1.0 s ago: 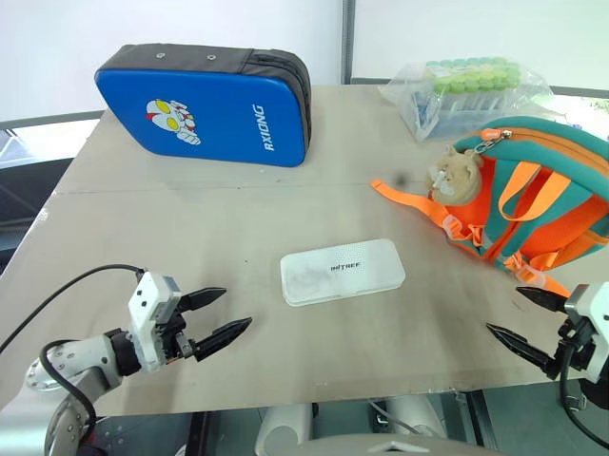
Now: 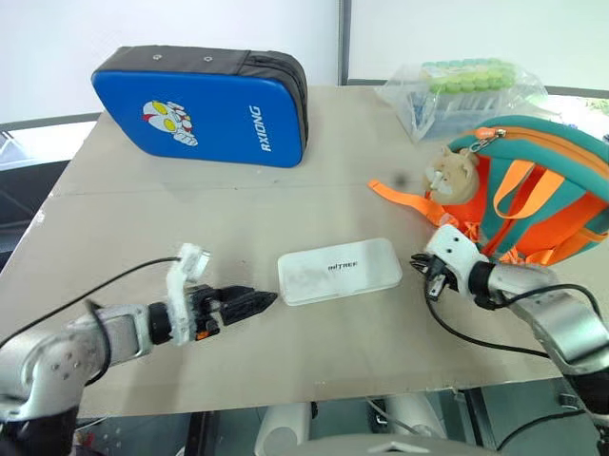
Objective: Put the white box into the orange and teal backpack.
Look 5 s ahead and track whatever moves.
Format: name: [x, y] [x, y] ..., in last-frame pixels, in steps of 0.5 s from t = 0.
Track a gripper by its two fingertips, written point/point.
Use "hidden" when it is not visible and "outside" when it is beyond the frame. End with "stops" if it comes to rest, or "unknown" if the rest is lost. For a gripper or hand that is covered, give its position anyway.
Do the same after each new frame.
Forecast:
white box: [342, 272] [321, 268] [325, 261] [323, 221] [315, 204] [270, 155] [247, 171] [310, 174] [373, 178] hidden hidden
orange and teal backpack: [535, 194] [535, 194] [535, 194] [535, 194] [531, 185] [461, 187] [423, 184] [444, 190] [464, 196] [459, 204] [446, 211]
beige plush keychain: [455, 177] [455, 177] [455, 177] [455, 177] [461, 163] [383, 137] [339, 189] [354, 198] [369, 207] [362, 202] [351, 178]
left gripper: [278, 295]/[255, 290] [312, 260]/[304, 268] [312, 258]/[305, 266] [310, 219]/[304, 228] [304, 203]/[299, 212] [268, 159]/[265, 169] [243, 179]/[237, 187] [315, 182]/[310, 184] [387, 185]/[383, 181] [383, 197]/[375, 185] [344, 208]/[328, 184]
right gripper: [409, 263]/[412, 256] [381, 265]/[383, 257] [396, 275]/[401, 265] [495, 267]/[540, 256] [487, 211]/[494, 207] [369, 180]/[376, 178] [370, 231]/[374, 227] [380, 236]/[384, 232] [390, 240]/[395, 237] [394, 244]/[398, 240] [397, 250]/[401, 246]

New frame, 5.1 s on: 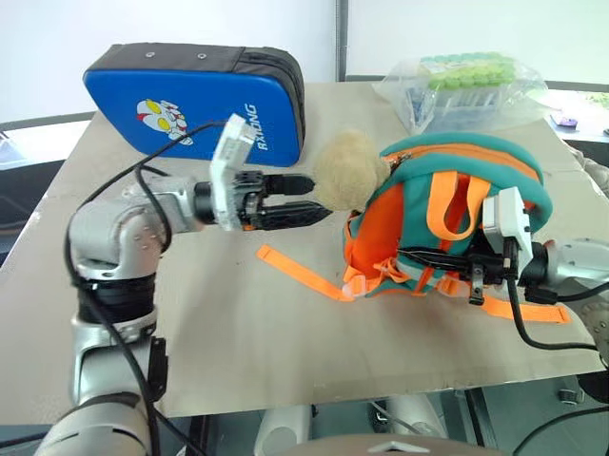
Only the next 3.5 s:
orange and teal backpack: [442, 213] [447, 215] [451, 220] [449, 216] [434, 195] [419, 171] [423, 152] [420, 168]
beige plush keychain: [348, 172] [351, 192] [354, 194] [346, 194] [321, 193] [310, 237] [313, 213] [322, 225]
left gripper: [333, 211]/[316, 183] [344, 198]/[337, 188] [365, 194]/[352, 185] [365, 211]/[352, 192] [337, 205]/[331, 198] [319, 246]/[313, 239] [315, 221]/[304, 212] [297, 235]/[268, 217]
right gripper: [398, 252]/[402, 248] [397, 257]/[400, 253] [402, 264]/[405, 261] [410, 246]/[414, 242] [437, 186]/[443, 182] [450, 153]/[454, 147] [452, 139]/[463, 128] [441, 226]/[475, 196]

